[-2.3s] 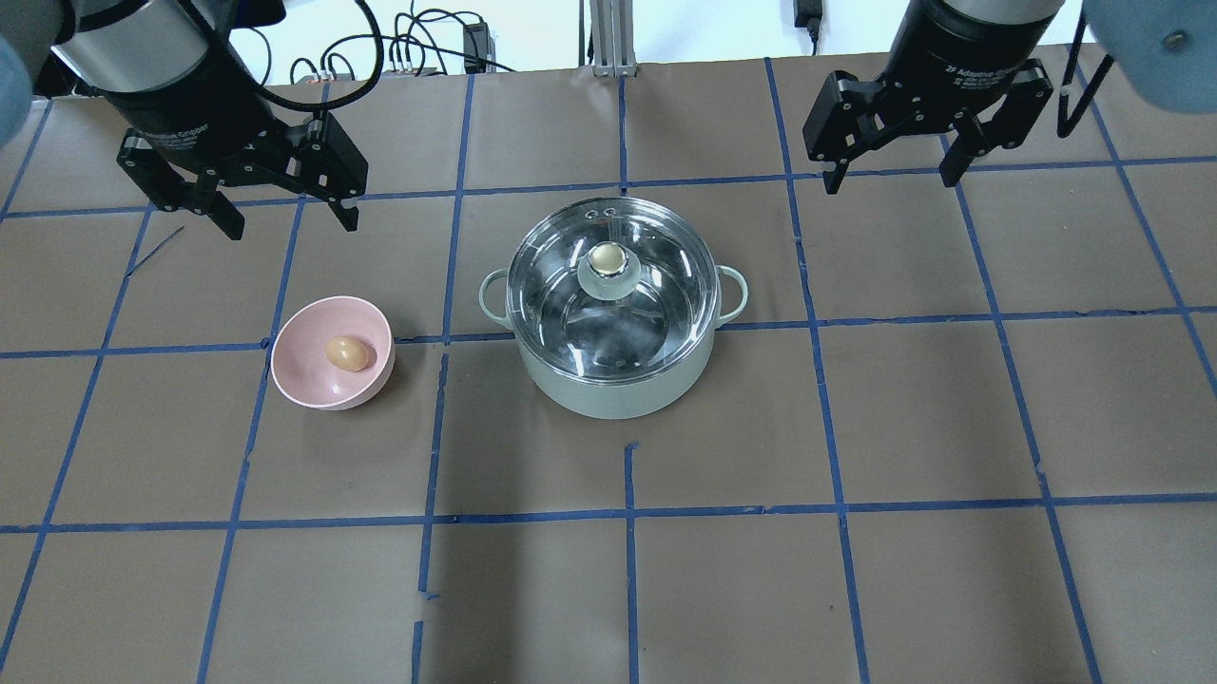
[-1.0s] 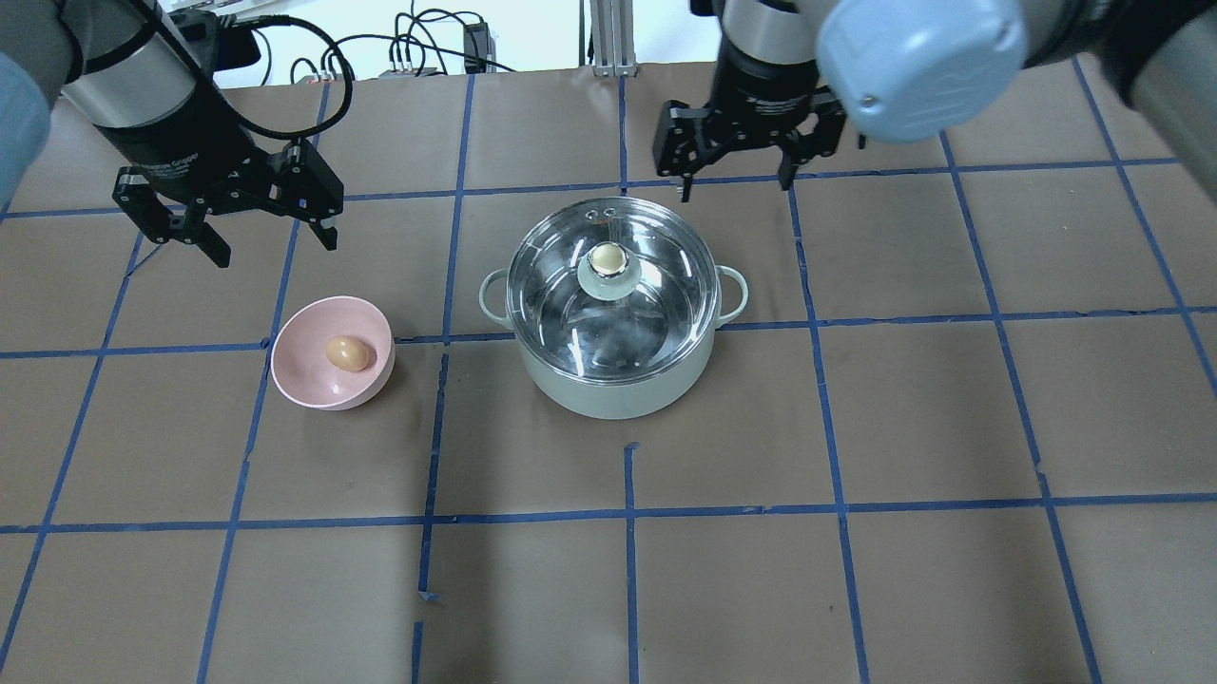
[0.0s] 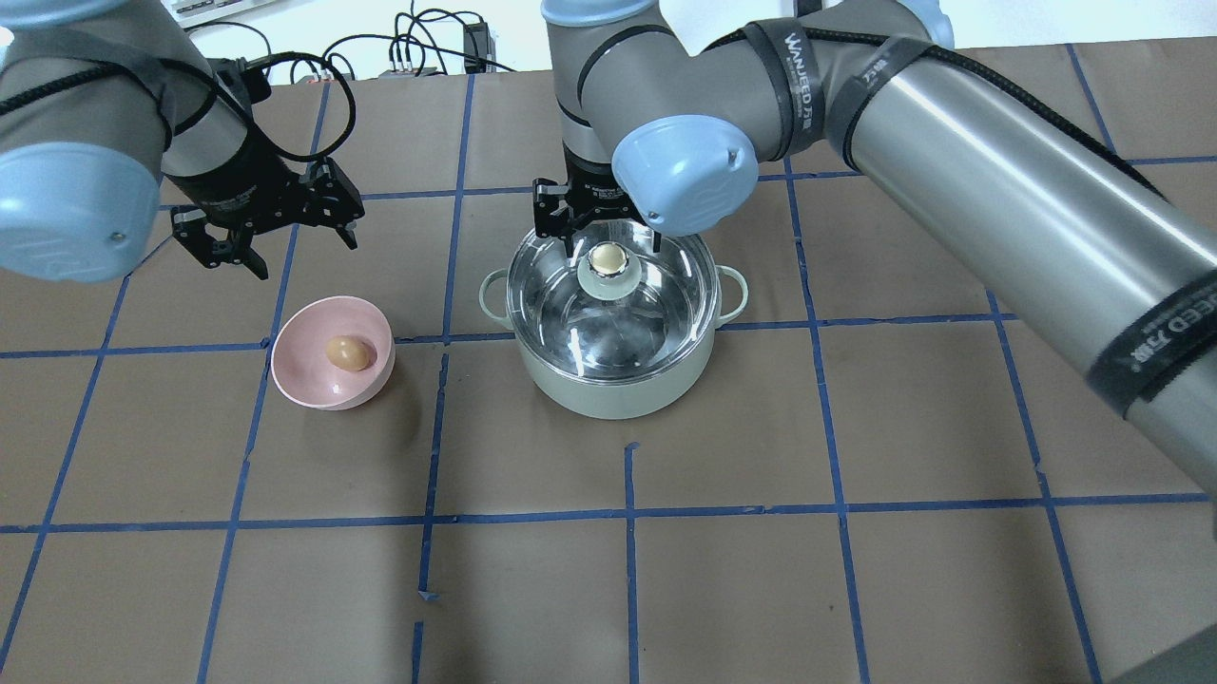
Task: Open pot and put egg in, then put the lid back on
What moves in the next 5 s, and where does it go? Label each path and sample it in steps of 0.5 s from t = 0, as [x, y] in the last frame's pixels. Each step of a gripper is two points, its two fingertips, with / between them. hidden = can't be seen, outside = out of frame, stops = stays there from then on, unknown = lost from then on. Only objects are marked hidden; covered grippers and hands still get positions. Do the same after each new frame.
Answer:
glass pot lid with knob: [612, 289] [612, 289] [612, 289] [613, 288] [633, 260] [707, 198] [796, 211] [829, 235] [851, 240] [845, 242] [840, 242]
robot's left gripper: [268, 272]/[348, 243] [287, 310]/[355, 267] [267, 333]/[329, 286] [283, 320]/[333, 266] [304, 366]/[344, 308] [308, 379]/[346, 320] [310, 377]/[346, 318] [313, 376]/[349, 318] stops
robot's right gripper: [575, 254]/[653, 250] [577, 271]/[648, 266] [583, 271]/[640, 268] [590, 274]/[632, 271] [592, 245]/[635, 242] [689, 163]/[742, 163] [775, 177]/[831, 178] [808, 212]/[864, 211] [830, 210]/[888, 210] [827, 212]/[884, 212] [819, 212]/[876, 213]

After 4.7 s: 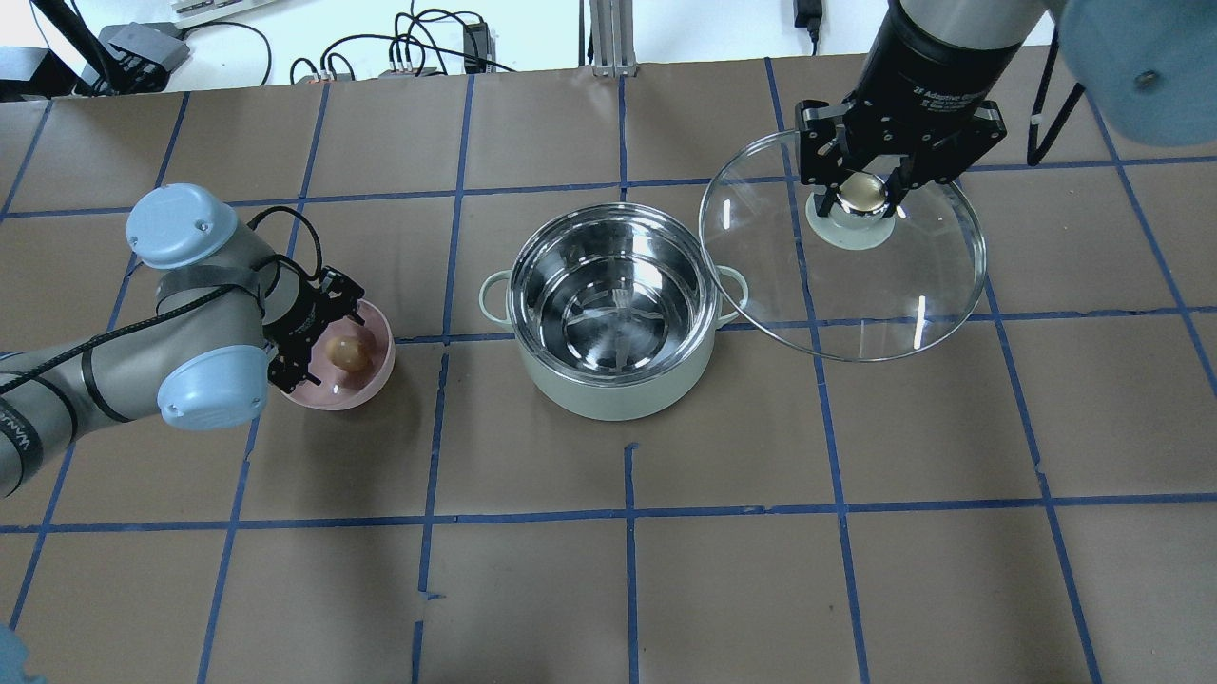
brown egg: [348, 353] [348, 353] [348, 353] [347, 353] [344, 353] [341, 348] [334, 321] [328, 293] [395, 266] [468, 246] [532, 248]
robot's left gripper: [317, 375]/[356, 320] [317, 374]/[356, 320] [321, 375]/[359, 323] [324, 380]/[361, 333] [334, 374]/[359, 341] [336, 369]/[356, 343] [332, 357]/[352, 331] [319, 312]/[340, 285] [374, 263]/[395, 233] [456, 262]/[478, 233] [522, 260]/[545, 230]

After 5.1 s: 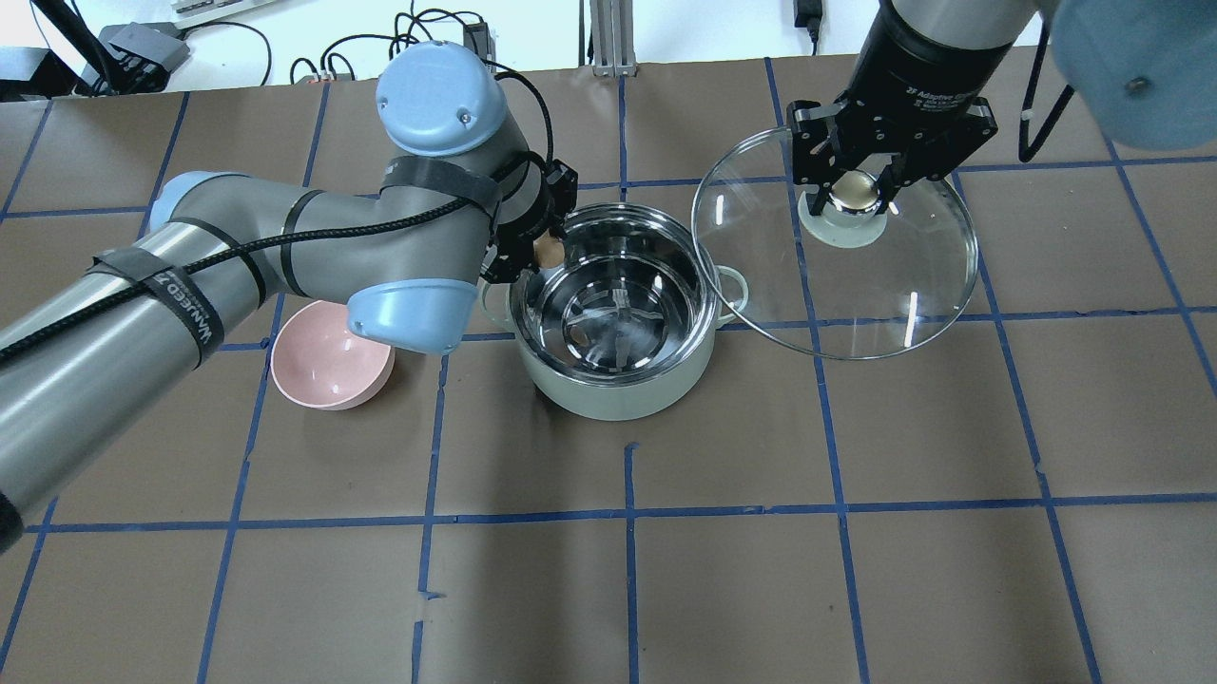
glass pot lid with knob: [835, 239] [835, 239] [835, 239] [834, 240] [833, 241] [831, 240] [726, 233] [629, 256] [617, 274] [609, 279] [609, 285]
brown egg: [546, 249] [582, 256] [595, 268] [600, 266] [605, 265] [607, 264] [607, 264] [607, 264] hidden hidden hidden
robot's left gripper: [531, 260]/[554, 231] [570, 263]/[591, 235] [580, 271]/[601, 243] [565, 257]/[604, 205] [464, 236]/[511, 178] [313, 262]/[385, 209] [224, 265]/[325, 232] [203, 253]/[311, 235] stops
robot's right gripper: [814, 211]/[871, 210] [814, 211]/[871, 210] [814, 211]/[871, 210] [814, 211]/[871, 211] [813, 212]/[870, 211] [811, 211]/[868, 210] [703, 204]/[755, 203] [600, 228]/[646, 226] [595, 255]/[639, 252] [587, 257]/[630, 254] [585, 268]/[628, 264]

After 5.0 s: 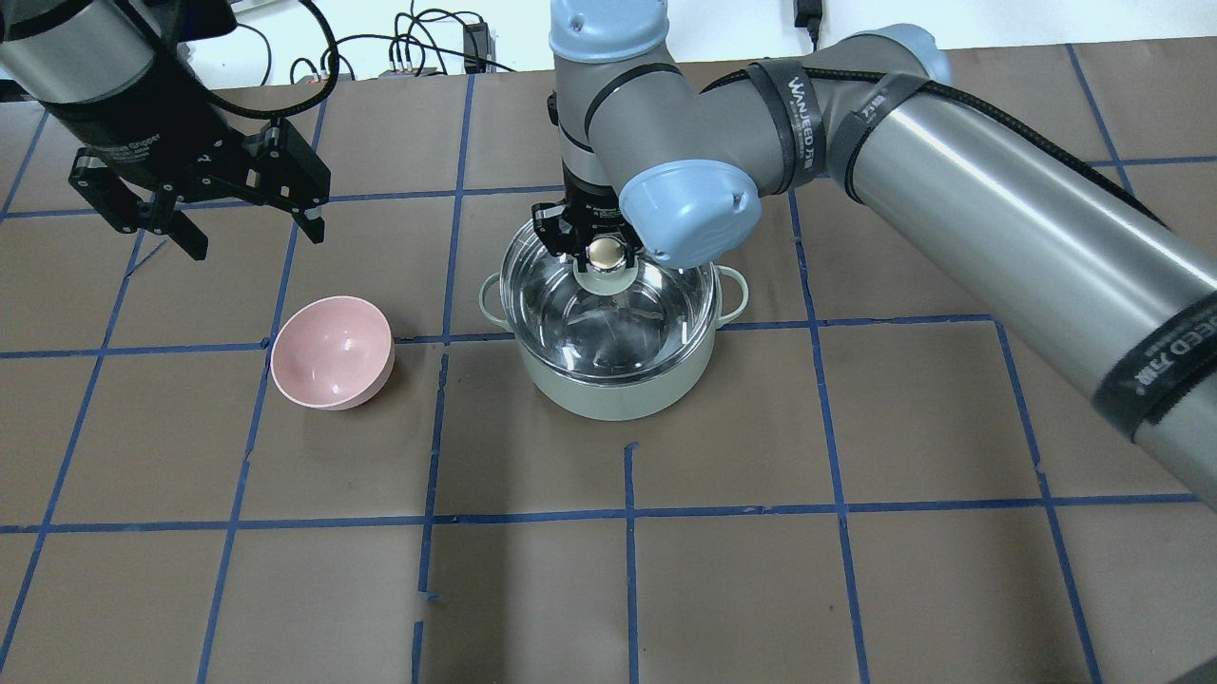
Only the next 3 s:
robot's right gripper: [585, 267]/[628, 264] [586, 271]/[629, 267] [593, 272]/[635, 267] [597, 273]/[639, 267] [577, 255]/[656, 244] [672, 165]/[767, 163] [796, 158]/[902, 161]

